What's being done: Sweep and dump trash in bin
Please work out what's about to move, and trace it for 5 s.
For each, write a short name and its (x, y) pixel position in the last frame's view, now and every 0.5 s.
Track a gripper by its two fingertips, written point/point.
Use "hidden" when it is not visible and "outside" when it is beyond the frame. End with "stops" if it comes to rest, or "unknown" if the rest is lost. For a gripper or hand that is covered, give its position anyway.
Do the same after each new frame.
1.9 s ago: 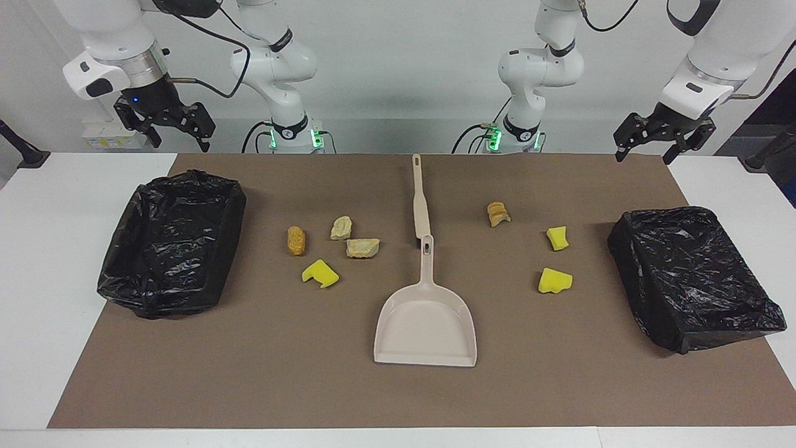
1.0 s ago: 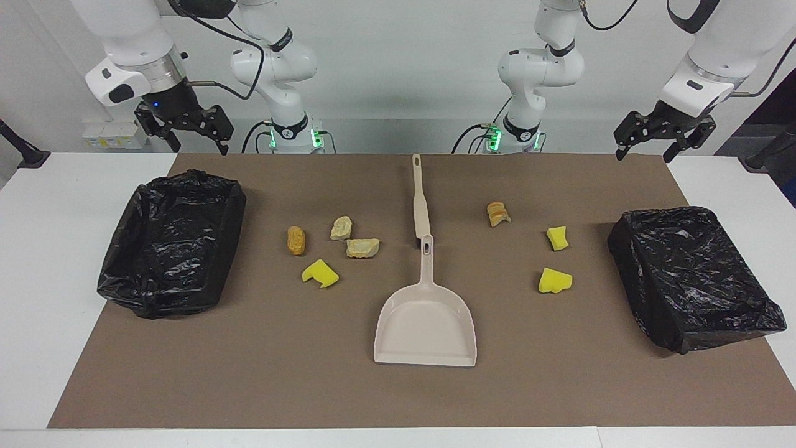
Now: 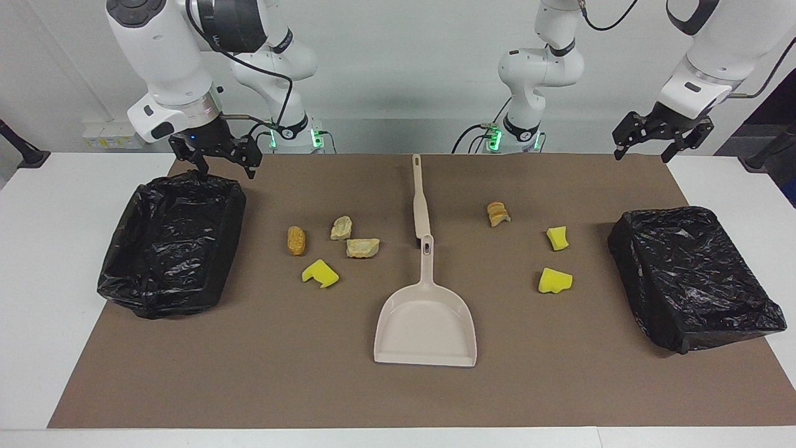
beige dustpan: (425, 319) (425, 319) (425, 319) (425, 319) (425, 319) (425, 319) (424, 320) (411, 326) (368, 307) (344, 298) (341, 295)
robot's left gripper: (620, 156)/(664, 159) (619, 156)/(663, 158) (606, 161)/(648, 164) (570, 184)/(607, 190) (537, 182)/(572, 190) (520, 182)/(553, 191) (504, 178)/(537, 188) (461, 184)/(492, 193) (414, 187)/(444, 193) (408, 184)/(426, 188) (425, 188)/(434, 189)
robot's right gripper: (207, 172)/(250, 176) (253, 211)/(293, 218) (369, 263)/(406, 270) (403, 265)/(439, 270) (412, 268)/(447, 270) (418, 269)/(439, 270) (422, 271)/(435, 271) (406, 276)/(419, 276) (351, 252)/(364, 249) (300, 255)/(311, 248) (287, 264)/(296, 254)

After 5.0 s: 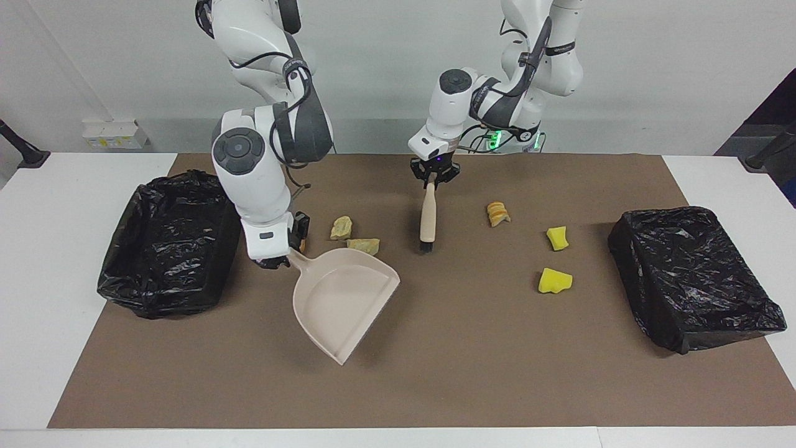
beige dustpan: (341, 295) (349, 291) (375, 269) (402, 263) (410, 264) stops
beige hand brush: (429, 209) (495, 219) (578, 234) (630, 235) (600, 240) (558, 241) (514, 248) (462, 241) (469, 225) (495, 210) (516, 193)
small yellow sponge piece: (557, 238) (557, 238) (557, 238) (557, 238) (557, 238) (540, 233) (512, 236) (476, 232) (466, 230) stops
large yellow sponge piece: (555, 281) (555, 281) (555, 281) (555, 281) (554, 281) (542, 282) (497, 294) (464, 292) (457, 285) (454, 281) (455, 278)
robot's left gripper: (426, 188)/(434, 189) (484, 191)/(493, 190) (556, 210)/(565, 208) (602, 215)/(610, 212) (576, 220)/(584, 218) (540, 217)/(549, 216) (503, 223)/(512, 223) (455, 215)/(464, 216) (444, 201)/(453, 202) (468, 189)/(476, 185) (485, 180)/(490, 173)
robot's right gripper: (287, 264)/(296, 254) (295, 267)/(303, 257) (325, 265)/(328, 253) (354, 263)/(355, 252) (364, 263)/(365, 252) (367, 262)/(369, 251) stops

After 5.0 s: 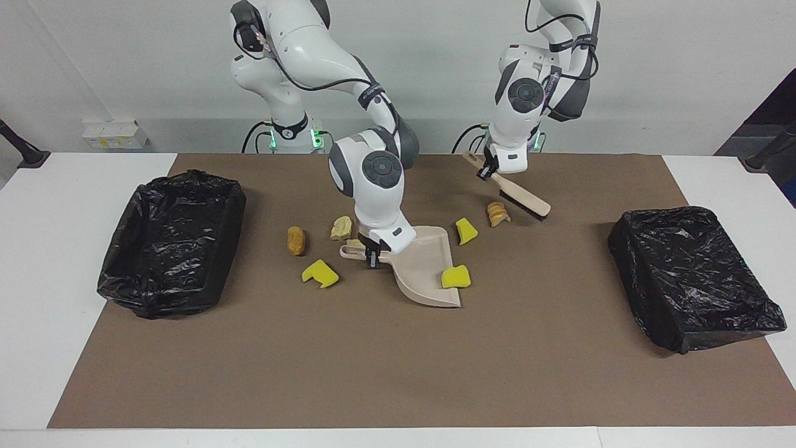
beige dustpan: (417, 263) (418, 261) (418, 261) (418, 261) (418, 261) (418, 261) (415, 264) (414, 266) (414, 266) (413, 267) (389, 260)
beige hand brush: (516, 193) (493, 198) (473, 210) (441, 220) (447, 223) (483, 239) (493, 264) (454, 255) (460, 250) (501, 247) (509, 244)
striped croissant piece: (499, 213) (492, 219) (470, 237) (431, 247) (423, 248) (423, 248) (422, 249) (422, 251) (417, 248) (417, 249) (394, 241)
small yellow sponge piece: (466, 230) (466, 230) (454, 240) (416, 257) (407, 261) (407, 261) (405, 261) (403, 261) (403, 260) (402, 260) (375, 251)
large yellow sponge piece: (455, 277) (458, 273) (458, 273) (458, 273) (463, 276) (474, 288) (475, 292) (423, 279) (412, 279) (411, 280) (381, 273)
robot's left gripper: (485, 179)/(490, 173) (469, 178)/(475, 174) (452, 192)/(459, 189) (416, 201)/(424, 199) (422, 200)/(430, 198) (472, 215)/(480, 214) (484, 242)/(493, 241) (449, 224)/(458, 225) (448, 220)/(457, 221) (491, 217)/(500, 217) (496, 213)/(505, 212)
robot's right gripper: (371, 266)/(371, 255) (372, 267)/(372, 256) (372, 267)/(372, 256) (372, 267)/(372, 256) (372, 267)/(372, 256) (372, 267)/(371, 256) (370, 266)/(370, 256) (367, 263)/(369, 253) (367, 263)/(369, 253) (366, 263)/(368, 253) (354, 257)/(357, 246)

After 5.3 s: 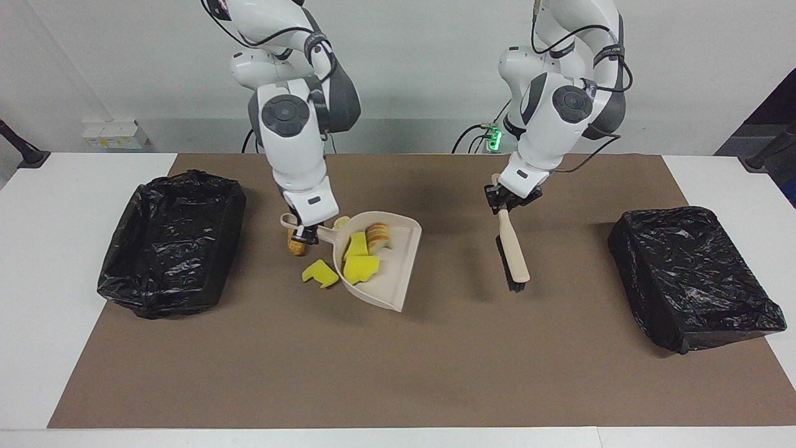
beige dustpan: (372, 255) (245, 242) (148, 228) (147, 229) (145, 217) (148, 181) (210, 201) (304, 254) (388, 293) (440, 306) (446, 306)
beige hand brush: (510, 243) (482, 222) (450, 202) (441, 198) stops
striped croissant piece: (378, 235) (260, 223) (167, 211) (179, 218) (208, 222) (215, 223) hidden hidden (215, 223) stops
small yellow sponge piece: (356, 245) (233, 232) (137, 218) (155, 225) (195, 233) (205, 235) hidden hidden (205, 235) stops
large yellow sponge piece: (361, 269) (233, 257) (137, 242) (170, 252) (191, 257) stops
robot's left gripper: (495, 212)/(505, 212) (470, 195)/(479, 194) (433, 176)/(442, 176) (427, 177)/(435, 177) (426, 179)/(444, 177) (438, 181)/(467, 174) (484, 181)/(516, 177) (538, 182)/(573, 183) (564, 181)/(602, 184) stops
robot's right gripper: (312, 242)/(318, 231) (180, 232)/(187, 220) (65, 212)/(74, 201) (78, 215)/(83, 203) (81, 204)/(86, 192) (60, 151)/(67, 138) (157, 163)/(169, 155) (271, 208)/(284, 203) (360, 245)/(373, 241) (422, 257)/(434, 255) (432, 258)/(443, 257)

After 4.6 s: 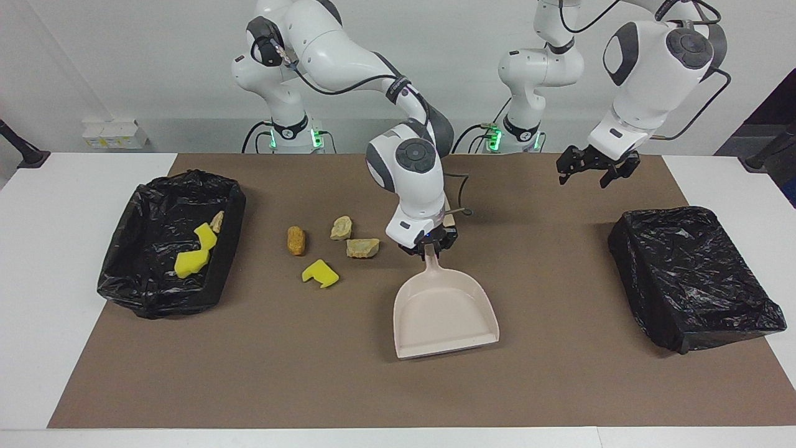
beige dustpan: (444, 307) (446, 306) (446, 306) (446, 306) (446, 306) (446, 306) (446, 306) (446, 306) (452, 309) (484, 325) (485, 314)
beige hand brush: (440, 198) (440, 198) (440, 198) (440, 198) (440, 198) (440, 198) (440, 198) (440, 198) (430, 179) (383, 176) (307, 205)
robot's left gripper: (564, 182)/(602, 184) (563, 189)/(601, 191) (563, 203)/(602, 206) (565, 205)/(603, 208) (548, 219)/(586, 224) (476, 250)/(513, 253) (435, 250)/(469, 250) (424, 253)/(452, 252) (437, 257)/(448, 256) (479, 269)/(491, 270) (504, 261)/(516, 266)
robot's right gripper: (424, 258)/(436, 256) (432, 259)/(444, 257) (422, 250)/(456, 246) (395, 188)/(431, 183) (408, 155)/(439, 147) (417, 173)/(445, 167) (424, 171)/(444, 167) (430, 170)/(438, 168) (420, 155)/(428, 153) (375, 141)/(384, 140) (307, 165)/(317, 166)

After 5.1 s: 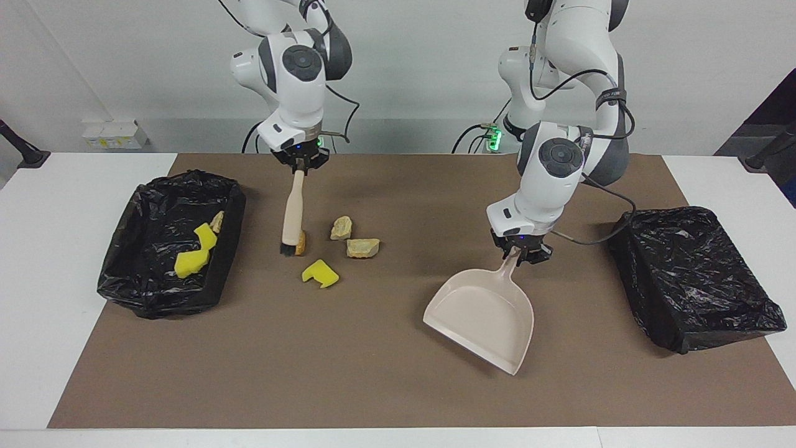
beige dustpan: (484, 311) (479, 281) (468, 257) (451, 247) (446, 242) (442, 235) stops
beige hand brush: (294, 210) (272, 233) (322, 235) (339, 230) (294, 239) (318, 246) (364, 239) (396, 231) (387, 210) (349, 194) (358, 198)
notched yellow sponge piece: (320, 273) (322, 273) (339, 275) (340, 275) (340, 275) (341, 275) (380, 281) (400, 279) (394, 283) (381, 285) (377, 285)
brown bread roll: (296, 240) (298, 240) (320, 239) (350, 237) (352, 236) (352, 236) (377, 229) (398, 223) (403, 222) stops
small pale bread chunk: (341, 228) (341, 228) (341, 228) (359, 221) (361, 220) (361, 220) (375, 212) (379, 216) (379, 217) stops
oblong pale bread chunk: (362, 248) (362, 248) (362, 248) (375, 250) (377, 250) (377, 250) (394, 254) (416, 255) (412, 254) (409, 255) (406, 251)
robot's left gripper: (507, 258)/(518, 264) (524, 244)/(532, 253) (520, 234)/(525, 245) (498, 226)/(501, 236) (494, 221)/(497, 231) (487, 214)/(491, 224) stops
robot's right gripper: (296, 172)/(306, 173) (271, 199)/(281, 200) (313, 206)/(322, 206) (335, 199)/(344, 198) (285, 201)/(294, 201) (312, 213)/(321, 212) (359, 208)/(367, 207) (396, 201)/(404, 199) (401, 180)/(409, 179) (344, 154)/(353, 155) (362, 167)/(370, 169)

